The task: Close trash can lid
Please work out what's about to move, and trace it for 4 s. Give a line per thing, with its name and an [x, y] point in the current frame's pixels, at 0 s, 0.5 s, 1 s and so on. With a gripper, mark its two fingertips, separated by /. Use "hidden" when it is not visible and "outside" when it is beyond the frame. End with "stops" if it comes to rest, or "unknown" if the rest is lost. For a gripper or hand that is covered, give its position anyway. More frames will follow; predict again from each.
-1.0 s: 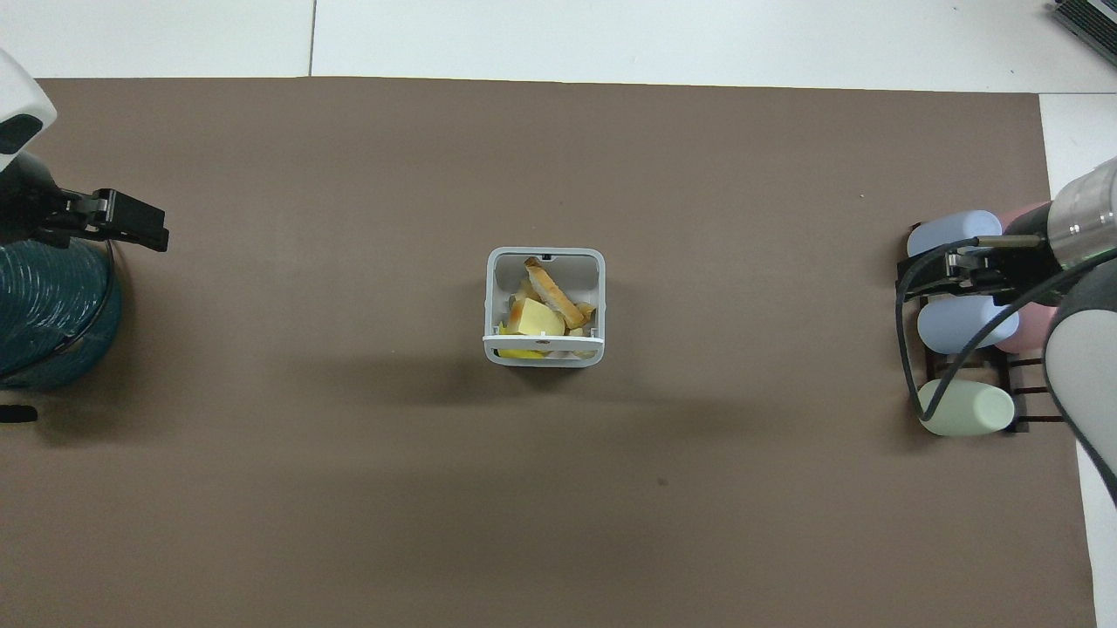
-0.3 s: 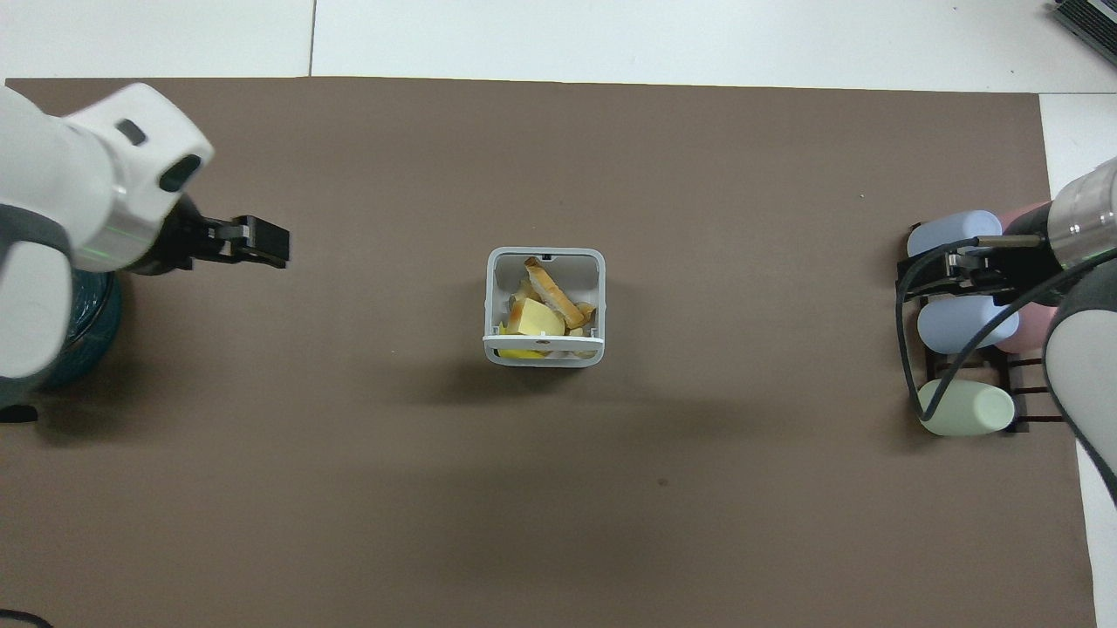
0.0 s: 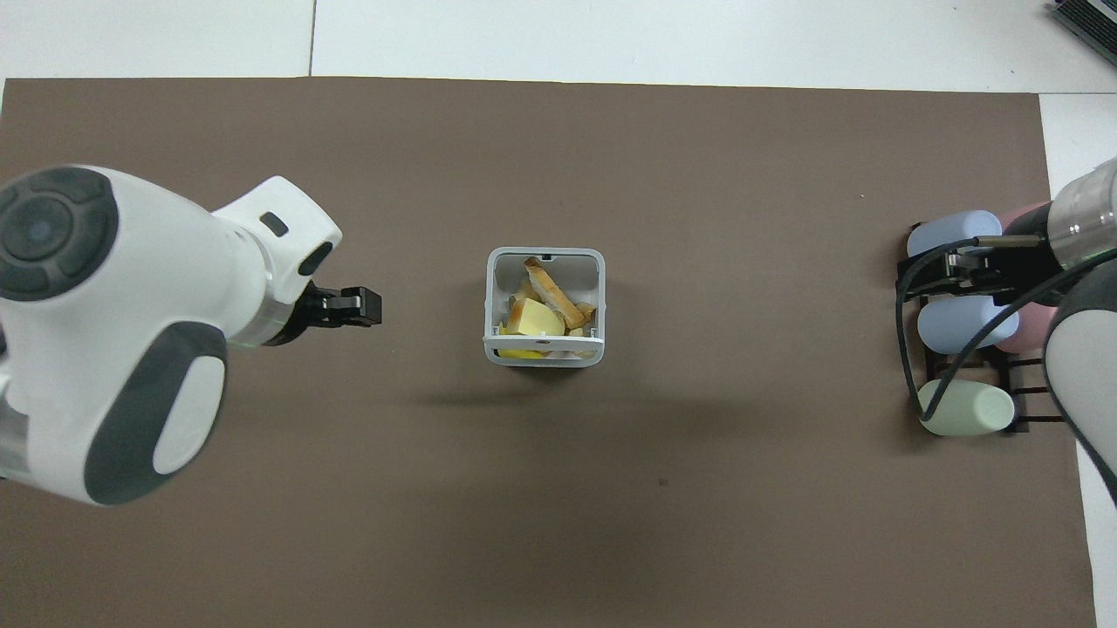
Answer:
white trash can lid: [545, 347] [545, 347] [545, 346] [545, 316] [545, 307] stops
left gripper: [380, 318]/[380, 304] [497, 389]/[497, 375] [546, 368]/[543, 357] [542, 300]/[537, 288] [552, 272]/[546, 261] [558, 263]/[555, 253] [565, 265]/[562, 255] [500, 243]/[497, 231] [292, 251]/[285, 221]

